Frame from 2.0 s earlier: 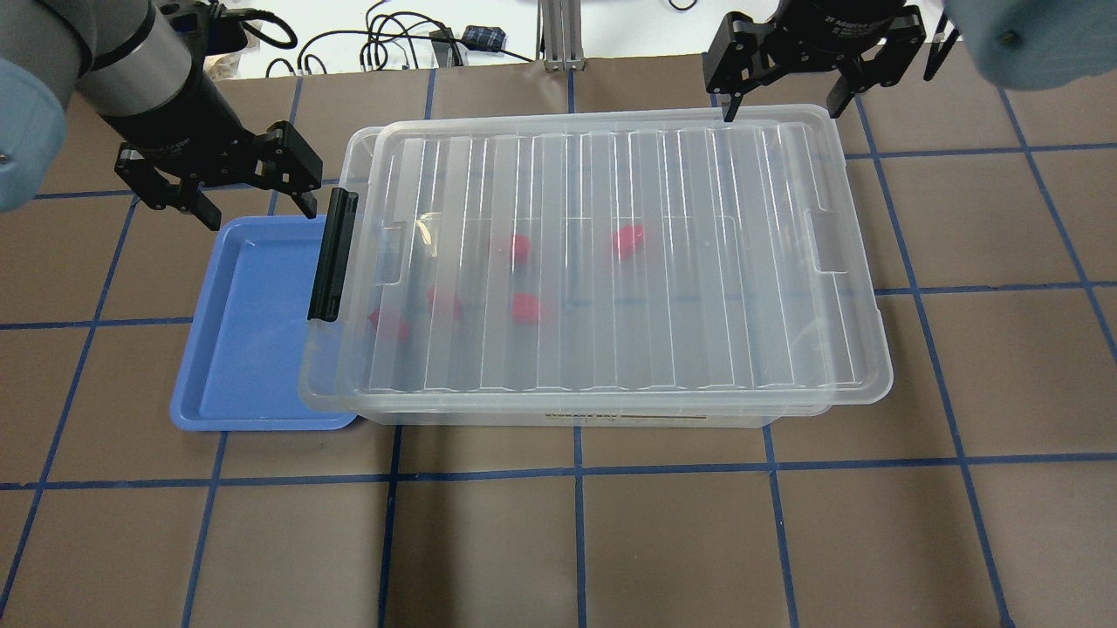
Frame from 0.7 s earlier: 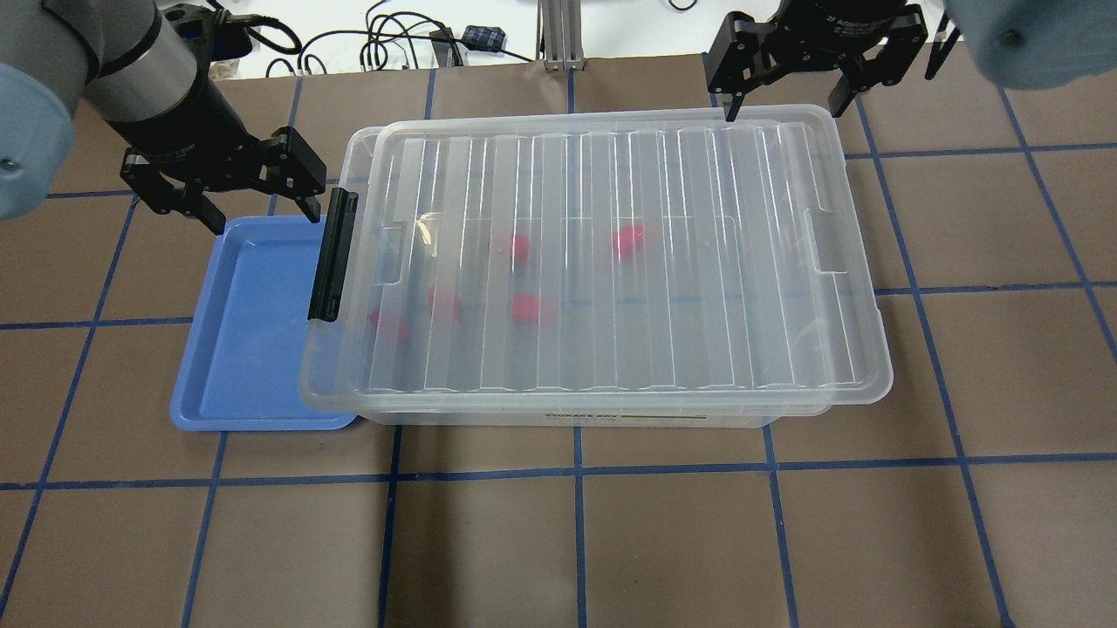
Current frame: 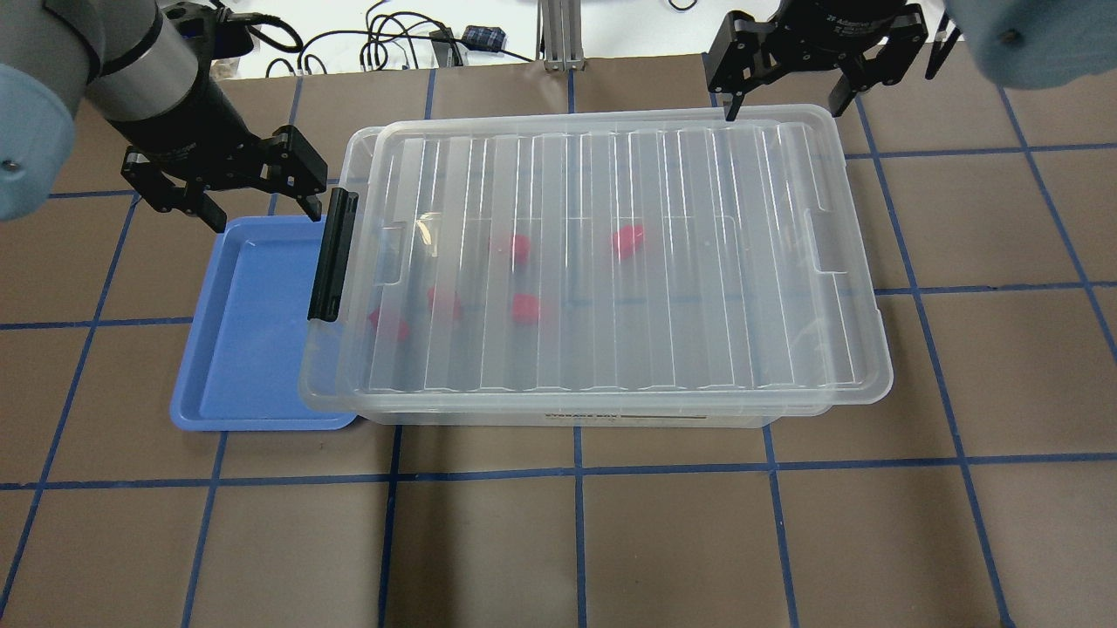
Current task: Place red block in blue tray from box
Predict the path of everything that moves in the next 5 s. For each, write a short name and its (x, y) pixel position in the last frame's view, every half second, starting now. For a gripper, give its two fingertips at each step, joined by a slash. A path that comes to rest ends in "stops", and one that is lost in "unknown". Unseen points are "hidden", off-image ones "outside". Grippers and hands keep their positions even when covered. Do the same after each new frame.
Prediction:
clear plastic lid: (609, 256) (609, 256) (609, 256) (609, 256) (609, 256) (609, 256) (610, 256) (615, 256) (625, 256) (646, 255) (673, 253)
robot's right gripper: (732, 111)/(829, 108) (732, 112)/(829, 110) (732, 113)/(828, 110) (734, 112)/(830, 109) (745, 125)/(835, 120) (806, 162)/(886, 154) (838, 212)/(915, 205) (845, 229)/(921, 221) (859, 230)/(934, 223) (877, 227)/(952, 218) (902, 226)/(977, 217)

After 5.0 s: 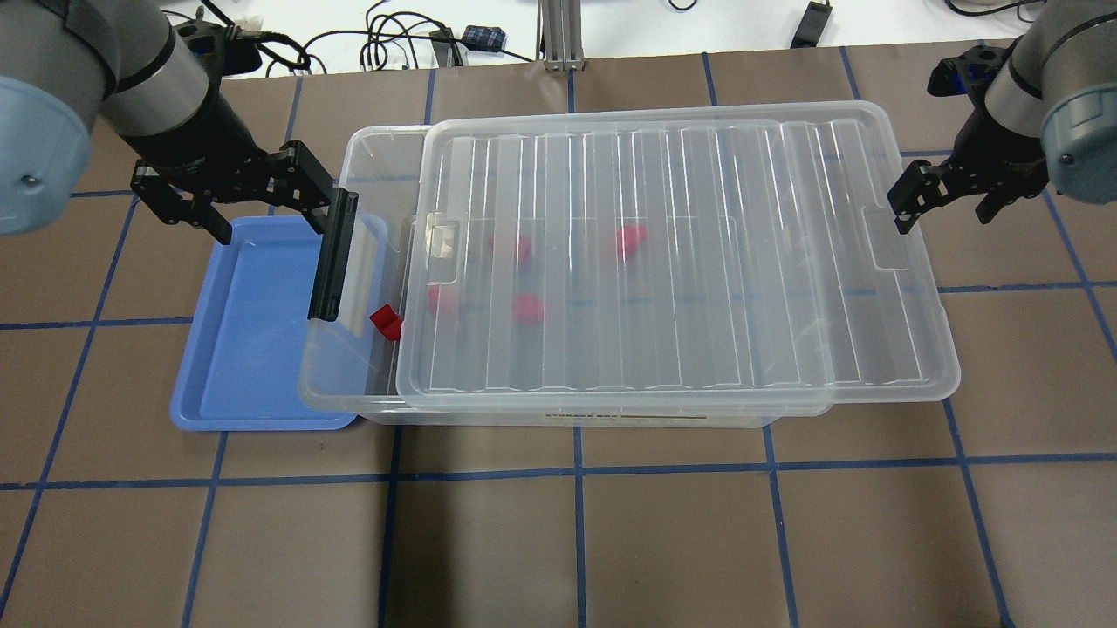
clear plastic lid: (674, 253) (692, 254) (711, 254) (730, 255) stops
robot's left gripper: (234, 238)/(320, 227) (235, 238)/(321, 227) (236, 239)/(321, 228) (238, 239)/(323, 228) (238, 238)/(323, 226) (244, 240)/(327, 229) (291, 245)/(371, 238) (328, 267)/(402, 262) (357, 277)/(428, 273) (377, 295)/(444, 292) (387, 299)/(451, 296)
robot's right gripper: (903, 226)/(978, 217) (917, 225)/(992, 215) (947, 229)/(1023, 220) (963, 231)/(1038, 221) (973, 232)/(1048, 220) (980, 218)/(1057, 206) (1011, 168)/(1096, 154) (1049, 121)/outside (911, 106)/(1010, 104) (792, 121)/(892, 123) (784, 123)/(884, 126)

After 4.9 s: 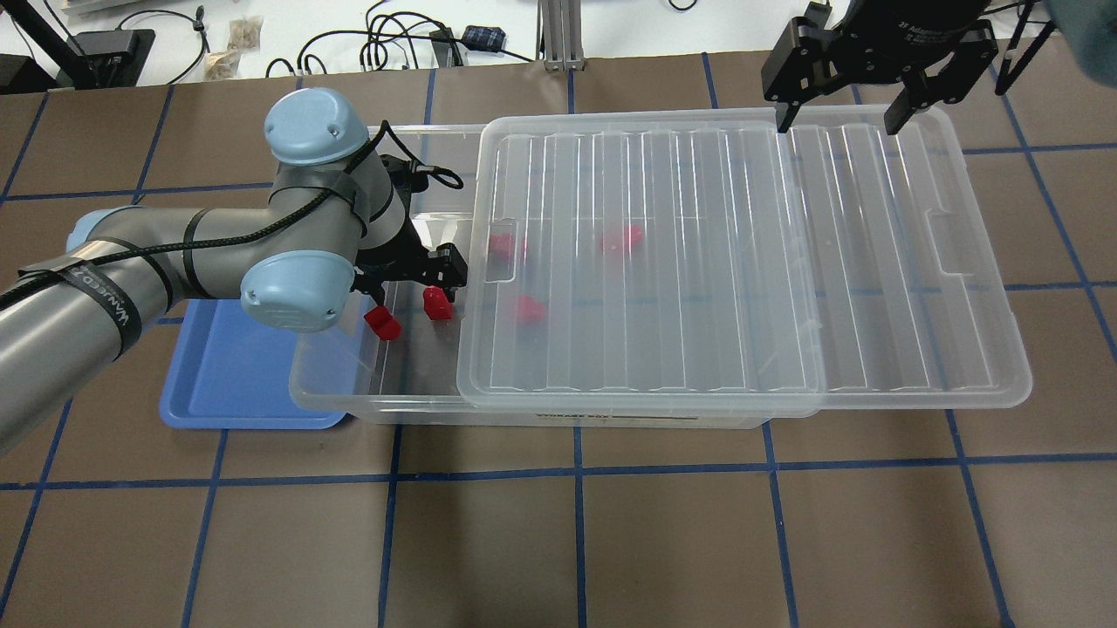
red block: (438, 304) (438, 304) (438, 304) (438, 304) (438, 304) (436, 298) (429, 287) (419, 276) (381, 243) (303, 219) (222, 231)
robot's left gripper: (385, 299)/(449, 296) (392, 301)/(455, 297) (401, 302)/(462, 300) (408, 300)/(464, 298) (422, 303)/(456, 302) (430, 301)/(447, 301) (423, 288)/(440, 287) (411, 277)/(430, 277) (386, 249)/(407, 248) (296, 213)/(318, 210) (188, 226)/(209, 222)

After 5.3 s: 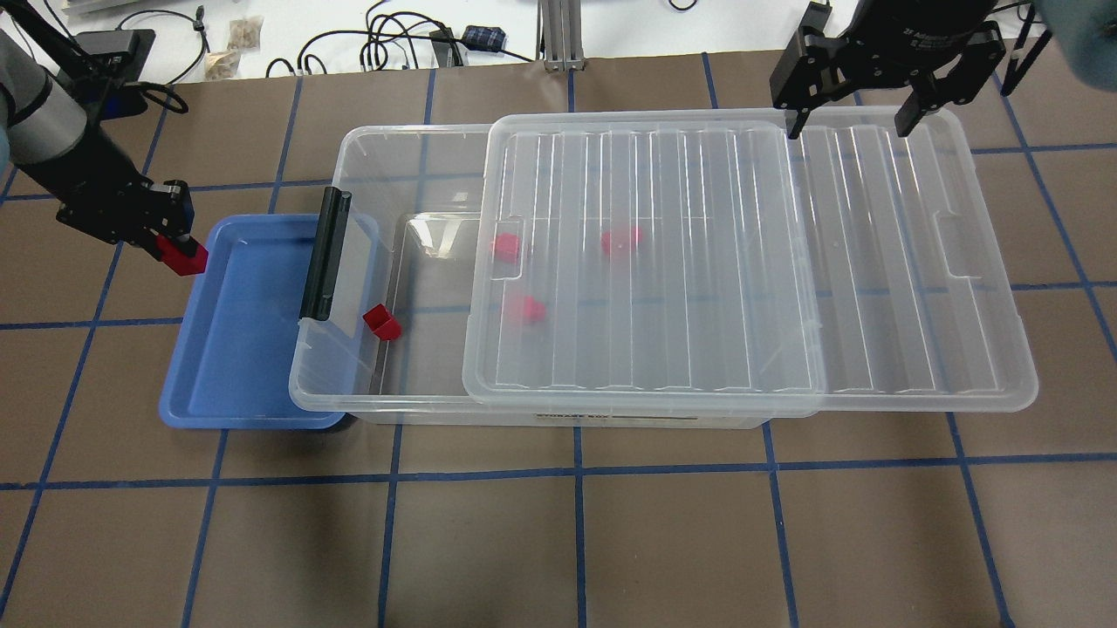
red block: (183, 255) (212, 281) (234, 295) (243, 306) stops
robot's left gripper: (170, 254)/(190, 251) (201, 284)/(219, 282) (222, 296)/(239, 294) (232, 304)/(248, 302) (205, 294)/(257, 290) (159, 242)/(223, 240) (154, 192)/(229, 196) (217, 193)/(300, 198) (261, 211)/(345, 223) (226, 219)/(310, 233) (214, 222)/(299, 235)

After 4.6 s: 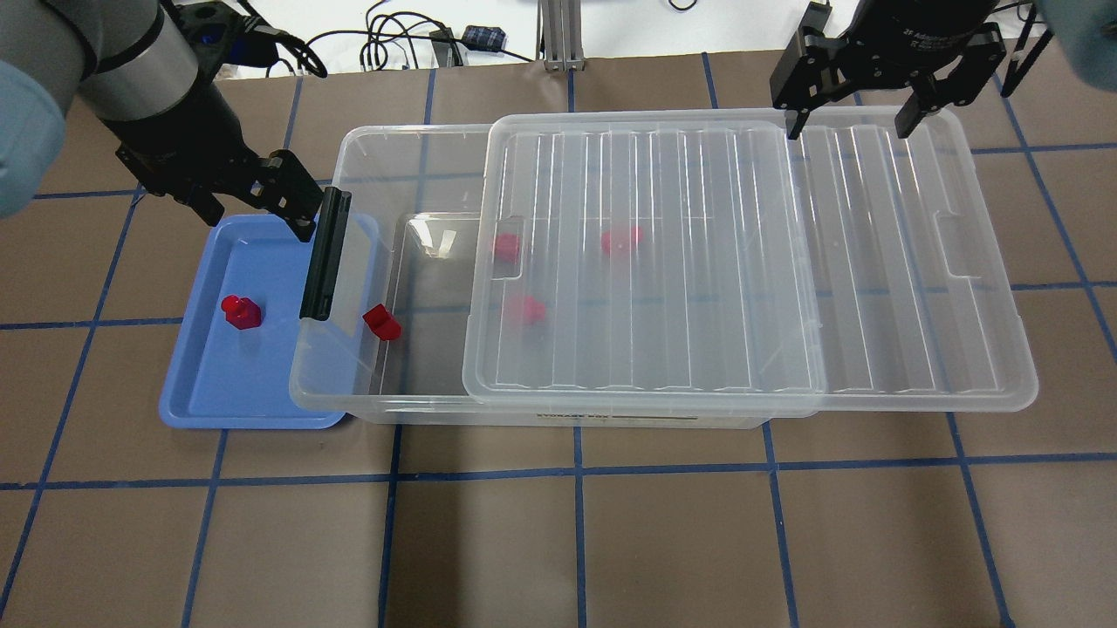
clear plastic lid: (742, 256) (742, 256) (742, 256) (742, 256) (742, 256) (742, 256) (742, 256) (734, 255) (711, 255) (677, 255) (626, 256)
robot's right gripper: (794, 130)/(895, 130) (794, 131)/(895, 131) (855, 121)/(955, 118) (1006, 141)/(1096, 135) (1035, 194)/(1114, 188) (1016, 234)/(1091, 230) (1005, 233)/(1079, 229) (981, 226)/(1054, 222) (955, 223)/(1027, 216) (922, 221)/(993, 213) (865, 220)/(936, 213)

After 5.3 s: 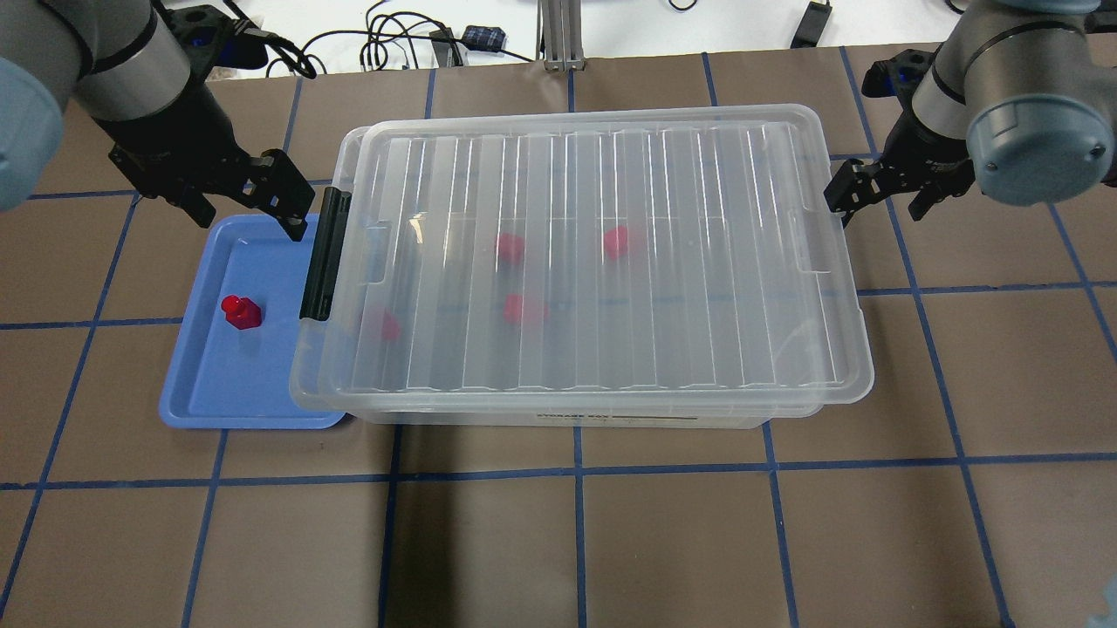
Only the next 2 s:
robot's right gripper: (840, 222)/(910, 214) (843, 210)/(915, 201) (878, 162)/(960, 152) (809, 148)/(901, 147) (747, 159)/(841, 161)

